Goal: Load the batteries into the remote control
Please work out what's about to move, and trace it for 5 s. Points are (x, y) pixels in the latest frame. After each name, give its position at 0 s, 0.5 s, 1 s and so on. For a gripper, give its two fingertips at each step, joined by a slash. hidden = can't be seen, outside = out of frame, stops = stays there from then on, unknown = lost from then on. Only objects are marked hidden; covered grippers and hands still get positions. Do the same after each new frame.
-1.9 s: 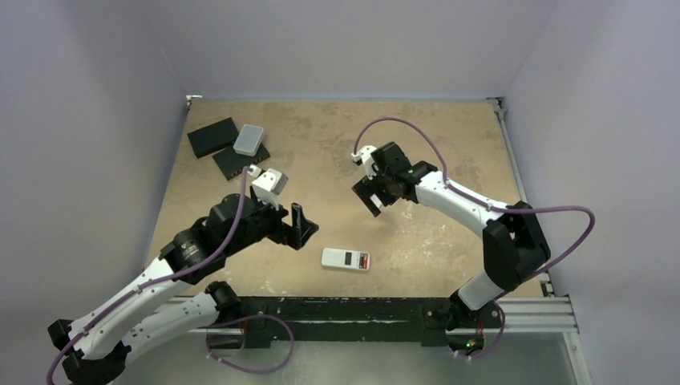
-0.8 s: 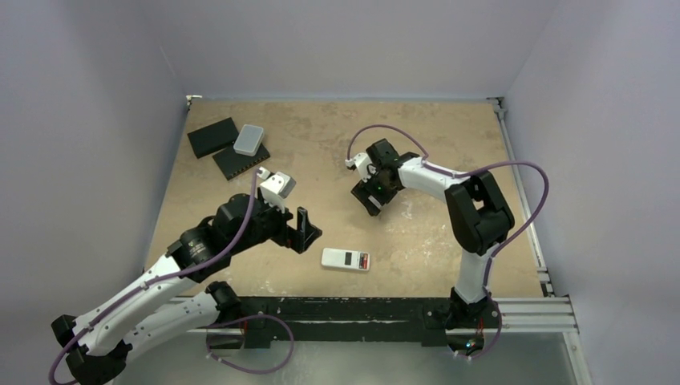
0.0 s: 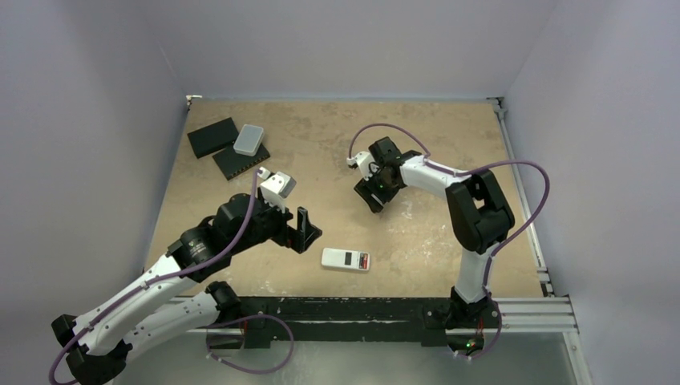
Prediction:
small white battery cover: (375, 200) (375, 200) (375, 200) (369, 194) (363, 141) (363, 110) (363, 110) hidden hidden (363, 110) (363, 110)
robot's left gripper: (294, 215)/(321, 231) (294, 215)/(321, 231) (294, 215)/(321, 231) (294, 214)/(320, 230) (291, 214)/(319, 227) (286, 215)/(314, 224) (280, 213)/(310, 223) stops
robot's right gripper: (374, 210)/(385, 196) (373, 210)/(385, 197) (373, 211)/(382, 199) (371, 212)/(380, 201) (370, 218)/(373, 212) (370, 209)/(376, 200) (363, 169)/(383, 156) (343, 118)/(367, 111) (355, 114)/(373, 114) (355, 99)/(369, 103) (357, 95)/(368, 102)

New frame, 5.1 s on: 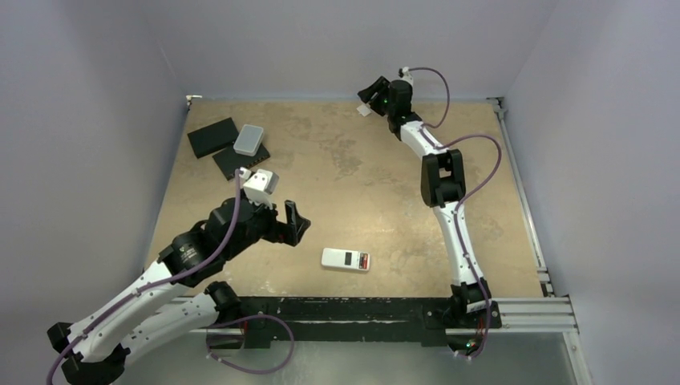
small white battery cover: (363, 110) (363, 110) (363, 110) (359, 111) (342, 123) (324, 146) (317, 170) (313, 184) stops
robot's right gripper: (359, 94)/(369, 101) (364, 92)/(371, 101) (363, 95)/(369, 105) (358, 99)/(365, 108) (340, 109)/(348, 117) (313, 136)/(321, 142) (313, 163)/(322, 167) (315, 190)/(324, 192) (309, 166)/(320, 164) (301, 171)/(311, 171) (295, 172)/(304, 171)

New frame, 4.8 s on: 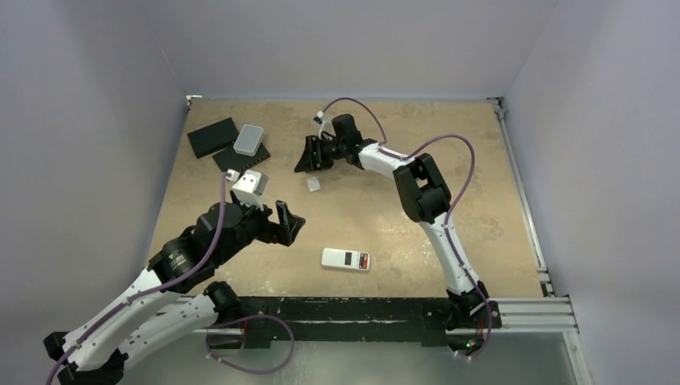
small white battery cover: (313, 184) (313, 184) (325, 198) (336, 210) stops
robot's right gripper: (295, 171)/(305, 170) (298, 179)/(306, 177) (310, 196)/(317, 191) (327, 204)/(335, 199) (341, 211)/(352, 205) (339, 217)/(356, 200) (333, 216)/(346, 193) (334, 223)/(347, 201) stops

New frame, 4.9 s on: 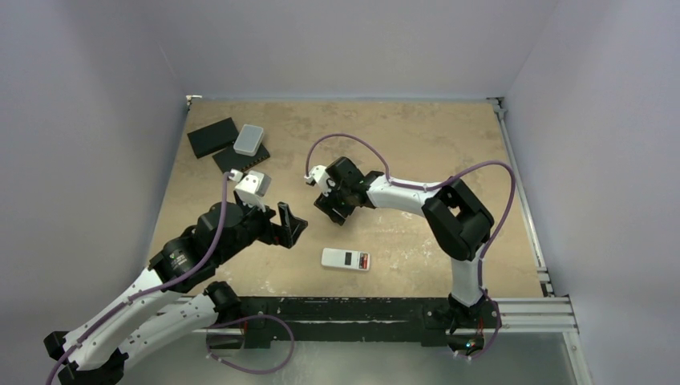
robot's right gripper: (334, 219)/(343, 204) (335, 218)/(342, 206) (345, 215)/(354, 203) (358, 225)/(366, 211) (368, 247)/(373, 232) (371, 263)/(373, 246) (370, 267)/(371, 251) stops

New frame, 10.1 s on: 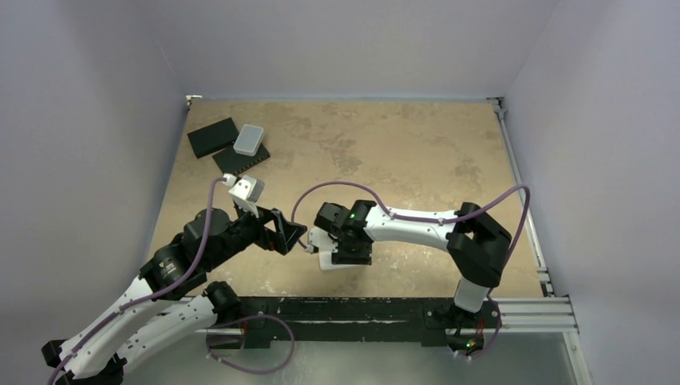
robot's left gripper: (279, 212)/(306, 226) (279, 212)/(306, 226) (279, 212)/(306, 226) (279, 212)/(306, 226) (279, 212)/(306, 226) (279, 212)/(306, 226) (279, 212)/(306, 226) (279, 212)/(306, 226) (277, 211)/(305, 225) (283, 213)/(311, 226) (298, 234)/(319, 238)
robot's right gripper: (364, 261)/(364, 245) (365, 262)/(364, 246) (365, 263)/(364, 247) (364, 265)/(363, 249) (362, 267)/(362, 251) (361, 267)/(362, 251) (353, 274)/(355, 244) (348, 267)/(355, 237) (345, 250)/(367, 226) (355, 241)/(384, 231) (363, 253)/(378, 251)

